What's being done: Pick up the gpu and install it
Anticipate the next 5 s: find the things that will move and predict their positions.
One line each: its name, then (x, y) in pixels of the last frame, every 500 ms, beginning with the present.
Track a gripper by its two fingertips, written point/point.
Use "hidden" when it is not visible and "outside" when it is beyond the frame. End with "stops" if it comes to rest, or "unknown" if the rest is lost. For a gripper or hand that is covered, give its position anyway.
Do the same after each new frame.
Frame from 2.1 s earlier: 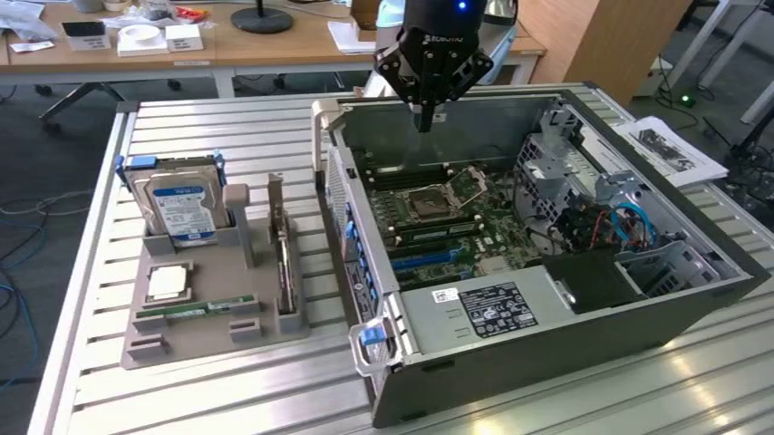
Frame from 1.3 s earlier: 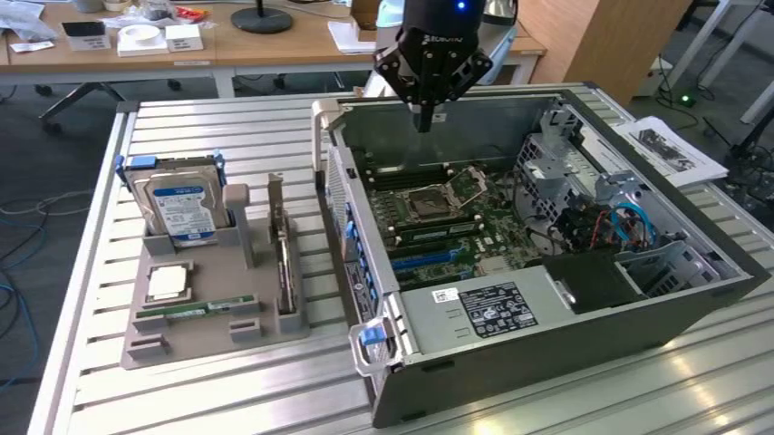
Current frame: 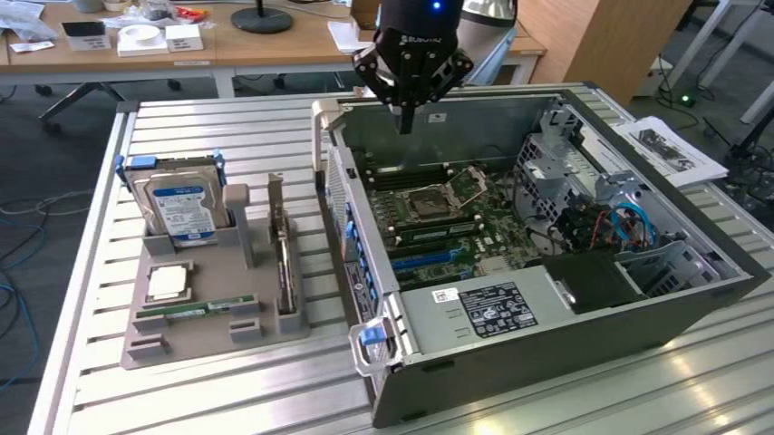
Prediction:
gripper: (403, 130)/(403, 130) (396, 130)/(396, 130) (389, 131)/(389, 131) (381, 132)/(380, 132) (370, 134)/(370, 134) (358, 135)/(357, 135) (345, 136)/(344, 136) (332, 137)/(331, 137) (319, 138)/(318, 138) (306, 138)/(305, 139) (294, 139)/(293, 139)

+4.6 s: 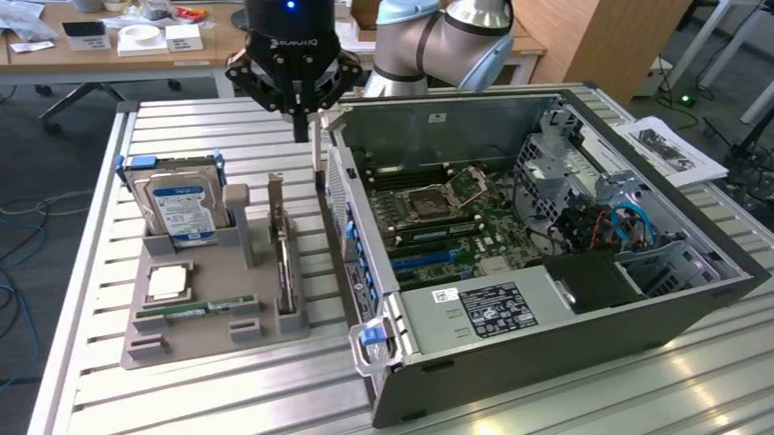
gripper: (303, 139)/(303, 139) (292, 139)/(291, 139) (282, 140)/(281, 140) (279, 140)/(279, 140) (279, 140)/(279, 140) (279, 142)/(278, 142) (279, 146)/(279, 146) (279, 150)/(279, 150) (280, 154)/(279, 154) (279, 157)/(279, 157) (276, 161)/(276, 161)

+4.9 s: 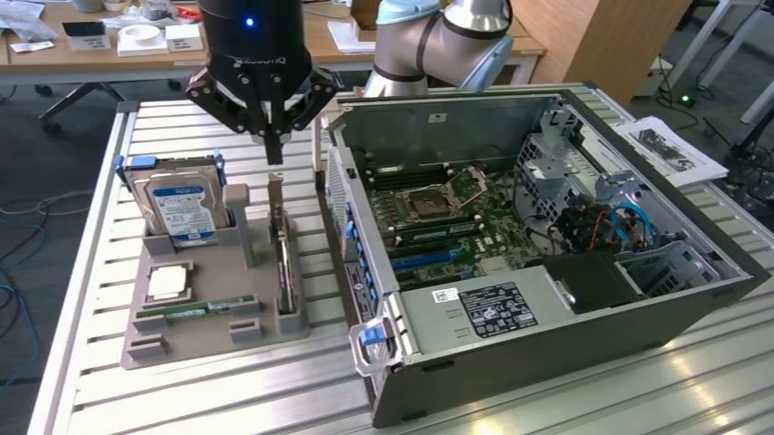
gripper: (277, 160)/(276, 160) (273, 163)/(272, 163) (269, 165)/(268, 165) (268, 168)/(268, 168) (268, 168)/(268, 168) (268, 168)/(268, 168) (268, 168)/(267, 168) (278, 168)/(258, 169) (284, 167)/(252, 168) (284, 169)/(252, 171) (285, 176)/(253, 177)

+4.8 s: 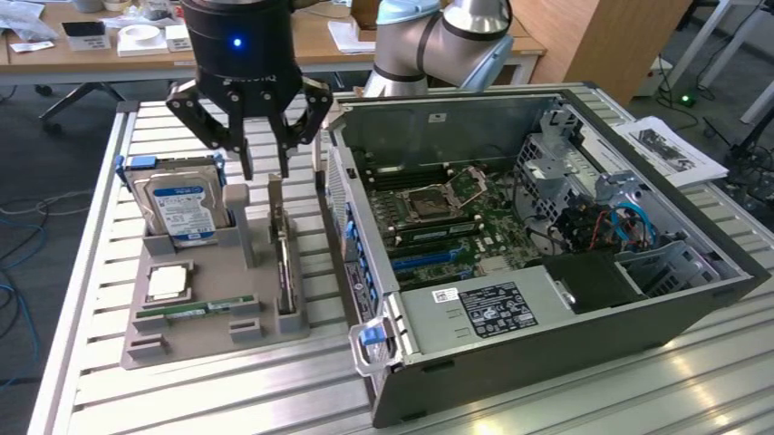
gripper: (285, 173)/(253, 175) (285, 180)/(254, 181) (286, 186)/(255, 188) (287, 192)/(256, 194) (287, 198)/(257, 199) (288, 203)/(258, 205) (289, 209)/(259, 211) (289, 214)/(261, 216) (290, 219)/(261, 221) stops

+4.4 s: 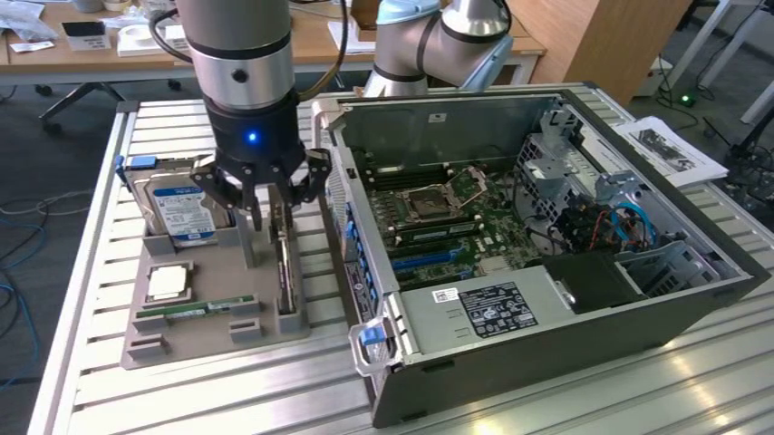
gripper: (290, 223)/(262, 225) (290, 224)/(262, 226) (290, 224)/(262, 226) (291, 226)/(263, 228) (291, 230)/(264, 233) (291, 235)/(265, 238) (292, 240)/(265, 242) (292, 240)/(265, 242) (295, 239)/(262, 242) stops

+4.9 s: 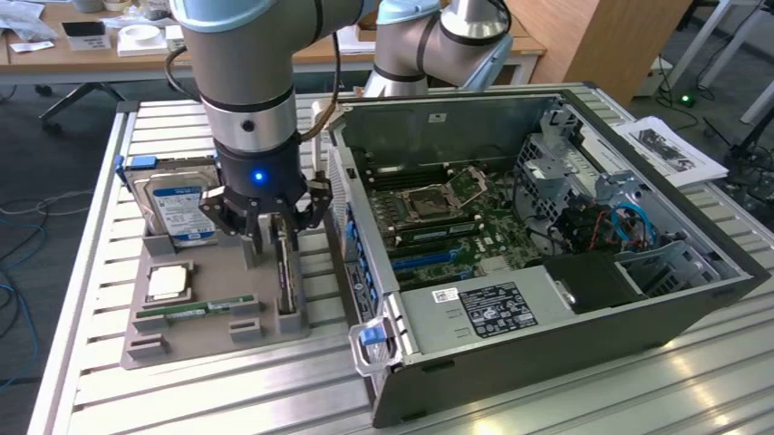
gripper: (296, 245)/(263, 248) (297, 246)/(265, 249) (298, 248)/(267, 251) (299, 252)/(267, 255) (299, 257)/(268, 259) stops

